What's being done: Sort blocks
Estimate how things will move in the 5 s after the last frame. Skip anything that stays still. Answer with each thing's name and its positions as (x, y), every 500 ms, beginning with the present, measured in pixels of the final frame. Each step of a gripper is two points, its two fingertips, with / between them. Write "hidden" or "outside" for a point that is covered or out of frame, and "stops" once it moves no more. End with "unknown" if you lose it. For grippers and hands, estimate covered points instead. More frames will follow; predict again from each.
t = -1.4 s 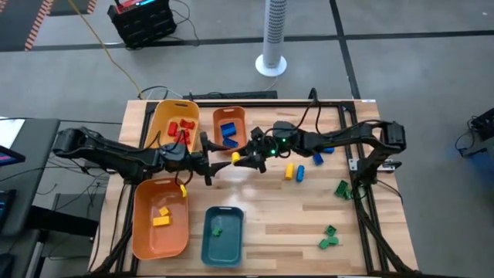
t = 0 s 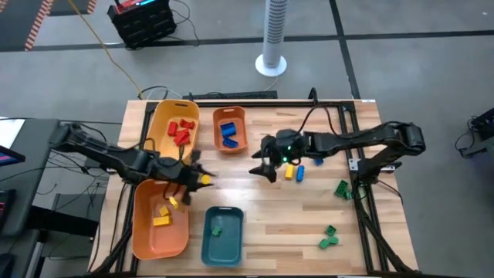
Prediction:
yellow rounded block: (205, 179) (195, 190) (184, 201) (175, 210) hidden hidden hidden hidden (177, 219) stops
robot's left gripper: (215, 177)/(214, 183) (169, 207)/(168, 212) (166, 206)/(166, 213) (172, 208)/(171, 219) (175, 225)/(172, 236) (171, 243)/(166, 253) (161, 241)/(157, 252) (191, 206)/(185, 218) (208, 157)/(210, 170) (216, 143)/(218, 157) (216, 146)/(218, 159)
robot's right gripper: (248, 172)/(252, 158) (254, 168)/(260, 154) (257, 168)/(263, 154) (257, 170)/(263, 155) (262, 172)/(269, 158) (273, 164)/(283, 151) (273, 165)/(283, 151) (274, 162)/(283, 147) (278, 160)/(287, 145) (276, 154)/(288, 142) (276, 152)/(288, 141)

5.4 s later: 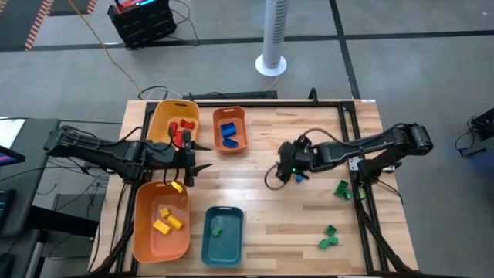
yellow rounded block: hidden hidden hidden hidden hidden hidden hidden (236, 160) (232, 164) (216, 174) (197, 187)
robot's left gripper: (212, 151)/(213, 164) (215, 149)/(216, 163) (214, 149)/(215, 163) (213, 149)/(214, 162) (210, 148)/(210, 162) (200, 158)/(198, 171) (207, 162)/(206, 175) (226, 157)/(226, 171) (234, 155)/(235, 171) (235, 156)/(236, 164) (194, 195)/(192, 201)
robot's right gripper: (275, 163)/(285, 150) (284, 173)/(292, 160) (280, 173)/(294, 165) (280, 177)/(294, 169) (281, 176)/(294, 169) (282, 172)/(290, 166) (253, 163)/(254, 159) (234, 168)/(234, 163) (232, 170)/(232, 164) (231, 170)/(231, 160) (252, 172)/(255, 156)

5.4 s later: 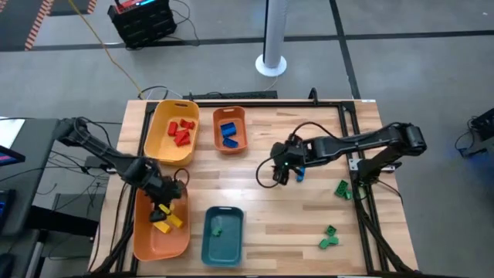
yellow rounded block: (175, 221) (176, 218) (178, 227) (180, 236) stops
yellow rounded block: (170, 207) (171, 212) (174, 210) (178, 208) (178, 200) stops
blue rounded block: (300, 173) (300, 173) hidden hidden hidden (253, 120) (243, 127) (233, 135) (234, 137) (235, 139) (235, 141)
robot's left gripper: (171, 208)/(170, 213) (171, 209)/(170, 222) (187, 195)/(184, 210) (189, 192)/(186, 206) (190, 189)/(187, 204) (193, 180)/(191, 195) (198, 175)/(197, 190) (199, 174)/(198, 190) (199, 173)/(198, 188) (205, 174)/(203, 190) (207, 176)/(205, 192)
robot's right gripper: (271, 166)/(278, 151) (294, 168)/(306, 157) (295, 177)/(307, 170) (297, 175)/(309, 169) (285, 166)/(288, 164) (255, 128)/(257, 126) (231, 128)/(232, 125) (228, 131)/(230, 124) (253, 159)/(254, 146) (302, 179)/(310, 170) (315, 166)/(325, 160)

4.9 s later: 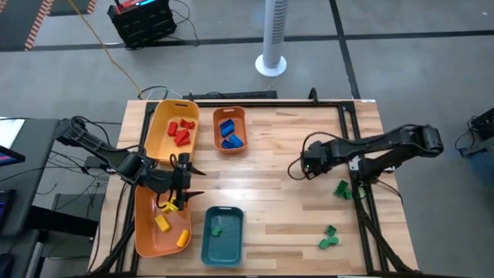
robot's right gripper: (315, 168)/(325, 162) (312, 160)/(322, 155) (313, 162)/(319, 158) (298, 158)/(299, 157) (310, 192)/(312, 185) (330, 204)/(327, 186) (334, 205)/(325, 189) (330, 201)/(325, 194) (295, 181)/(293, 177) (244, 135)/(244, 130) (232, 136)/(234, 128)

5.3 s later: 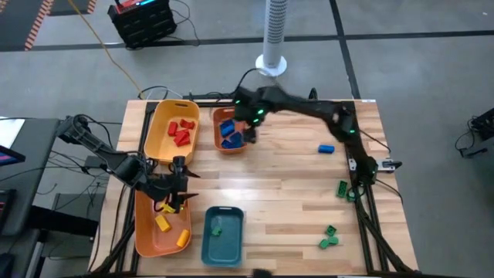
blue rounded block: (326, 149) (326, 149) (326, 149) (325, 149) (296, 138) (260, 150) (242, 159) (226, 148) (209, 134) (191, 119) (204, 120)
robot's left gripper: (200, 178)/(199, 193) (198, 178)/(197, 193) (199, 178)/(198, 194) (199, 178)/(198, 194) (205, 169)/(204, 185) (229, 157)/(230, 173) (237, 151)/(238, 168) (238, 154)/(239, 164) (227, 147)/(228, 152) (192, 125)/(194, 127) (205, 125)/(207, 128)
robot's right gripper: (245, 135)/(248, 124) (300, 138)/(305, 127) (324, 155)/(328, 143) (324, 152)/(326, 145) (292, 143)/(293, 140) (252, 155)/(252, 151) (241, 166)/(240, 162) (228, 167)/(227, 163) (240, 161)/(239, 146) (256, 184)/(259, 170) (269, 199)/(273, 185)

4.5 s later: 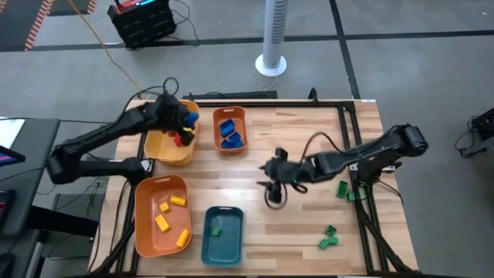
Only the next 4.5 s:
blue rounded block: (191, 119) (204, 120) (228, 128) (230, 136) (227, 142) stops
robot's left gripper: (192, 125)/(194, 127) (205, 125)/(207, 128) (225, 133)/(226, 136) (229, 131)/(231, 140) (231, 147)/(230, 160) (224, 157)/(224, 171) (222, 160)/(222, 173) (221, 162)/(221, 175) (218, 162)/(218, 175) (215, 165)/(213, 178)
robot's right gripper: (256, 184)/(259, 170) (269, 199)/(273, 185) (289, 209)/(295, 197) (303, 215)/(310, 203) (322, 237)/(330, 225) (327, 246)/(327, 232) (330, 250)/(325, 240) (327, 252)/(322, 239) (328, 250)/(321, 237) (320, 239)/(318, 235)

